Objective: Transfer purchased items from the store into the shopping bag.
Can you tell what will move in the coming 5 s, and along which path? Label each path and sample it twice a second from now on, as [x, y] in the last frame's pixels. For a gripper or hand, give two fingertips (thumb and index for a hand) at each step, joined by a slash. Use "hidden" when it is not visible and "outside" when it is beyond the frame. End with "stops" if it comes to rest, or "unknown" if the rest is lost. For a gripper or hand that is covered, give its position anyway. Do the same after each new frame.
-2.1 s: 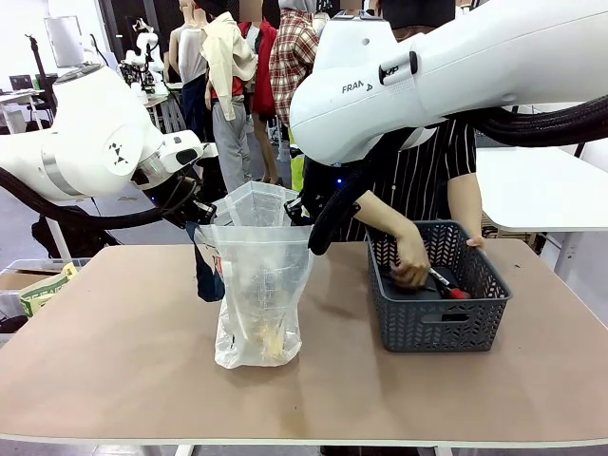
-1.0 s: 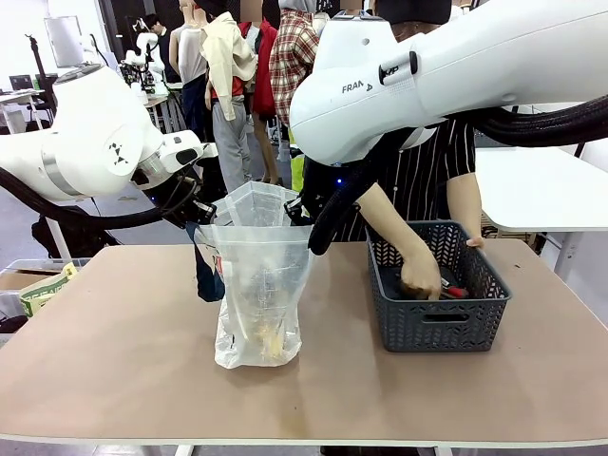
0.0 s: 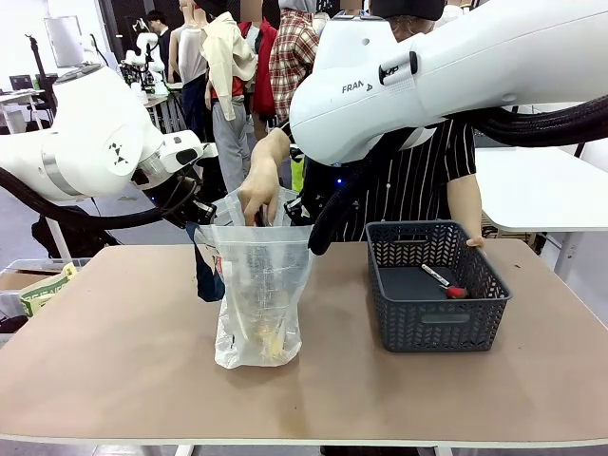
dark gray plastic basket: [436, 285] [436, 285] [436, 285] [436, 285] [436, 285] [436, 285] [436, 285] [436, 285] [436, 285] [439, 277] [456, 231]
white marker with black cap: [439, 278] [439, 278] [435, 279] [417, 283] [414, 292] [411, 291] hidden [257, 199] hidden hidden hidden
pink-tipped pen: hidden hidden hidden hidden hidden hidden [332, 197] [256, 212] hidden hidden hidden
hand on the left: [270, 220]/[251, 226] [318, 197]/[309, 202] [434, 286]/[451, 290] [427, 293]/[449, 302] [437, 316]/[456, 319] [407, 262]/[415, 269] [329, 193]/[319, 201] [273, 187]/[254, 190] [302, 163]/[286, 168] [384, 225]/[373, 254] [394, 191]/[407, 209]
hand on the right: [467, 242]/[484, 255] [467, 242]/[484, 255] [467, 242]/[484, 255] [467, 242]/[484, 255] [467, 242]/[484, 255] [467, 242]/[484, 255] [467, 242]/[484, 255] [467, 243]/[484, 255] [467, 243]/[485, 256] [464, 233]/[485, 249] [452, 195]/[470, 203]
robot's left gripper: [210, 240]/[209, 240] [210, 240]/[209, 240] [210, 240]/[209, 240] [210, 240]/[209, 240] [210, 240]/[209, 240] [210, 240]/[209, 240] [210, 240]/[209, 240] [210, 240]/[209, 240] [213, 239]/[212, 239] [239, 230]/[239, 230] [244, 225]/[236, 228]
robot's right gripper: [315, 248]/[315, 248] [315, 248]/[315, 248] [315, 248]/[315, 248] [315, 248]/[315, 248] [315, 248]/[315, 248] [315, 248]/[315, 248] [315, 248]/[315, 248] [315, 248]/[315, 248] [315, 248]/[314, 248] [284, 249]/[284, 249] [270, 242]/[269, 242]

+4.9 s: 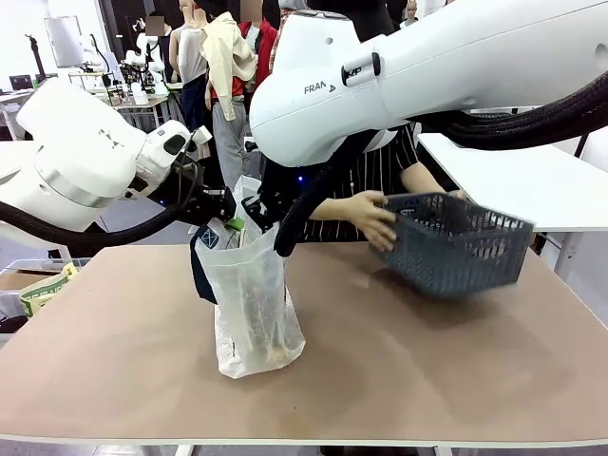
dark gray plastic basket: [450, 243] [480, 183] [495, 157] [519, 158] [541, 162] [552, 170] stops
hand on the left: [387, 199]/[396, 219] [426, 159]/[450, 170] [468, 145]/[493, 146] [500, 145]/[527, 149] [528, 148]/[557, 154] [541, 156]/[568, 162] [541, 162]/[566, 168] [541, 162]/[566, 168] [542, 162]/[566, 170] [544, 147]/[562, 154] [526, 127]/[535, 126]
hand on the right: [452, 195]/[470, 203] outside outside outside [503, 136]/[510, 141] [513, 141]/[517, 146] [512, 144]/[517, 149] [512, 144]/[517, 149] [512, 144]/[517, 149] [512, 144]/[517, 149] outside
robot's left gripper: [242, 228]/[237, 230] [252, 217]/[238, 225] [247, 214]/[236, 223] [246, 211]/[236, 220] [248, 212]/[239, 221] [257, 209]/[248, 217] [253, 213]/[252, 214] [253, 214]/[253, 214] [253, 217]/[253, 217] stops
robot's right gripper: [273, 243]/[272, 243] [259, 245]/[258, 246] [245, 245]/[244, 245] [236, 249]/[235, 250] [232, 250]/[231, 250] [227, 250]/[226, 250] [227, 250]/[227, 250] [228, 250]/[227, 250] [228, 250]/[227, 250] [228, 250]/[228, 250] [236, 243]/[223, 245]

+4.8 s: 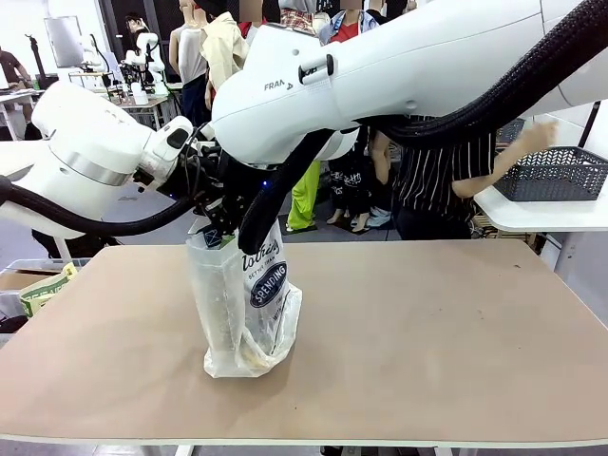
translucent printed shopping bag: [241, 290] [241, 290] [240, 289] [239, 287] [237, 285] [236, 283] [179, 246] [114, 239] [85, 246] stops
hand on the left: [546, 125]/[557, 124] [496, 129]/[503, 128] [482, 130]/[491, 132] [485, 144]/[495, 147] [489, 157]/[498, 162] [492, 171]/[502, 178] [492, 161]/[502, 167] [488, 175]/[497, 184] [486, 186]/[495, 197] [486, 185]/[496, 197] [490, 188]/[501, 199]
robot's left gripper: [253, 221]/[253, 221] [252, 222]/[252, 222] [246, 221]/[246, 221] [242, 221]/[241, 221] [234, 219]/[234, 219] [230, 219]/[230, 219] [199, 189]/[199, 189] [122, 163]/[122, 163] [93, 182]/[92, 182] [94, 184]/[91, 185] [100, 159]/[77, 167]
robot's right gripper: [230, 248]/[227, 249] [245, 236]/[218, 240] [285, 220]/[240, 226] [365, 206]/[318, 206] [498, 229]/[442, 228] [534, 245]/[473, 239] [526, 239]/[466, 234] stops

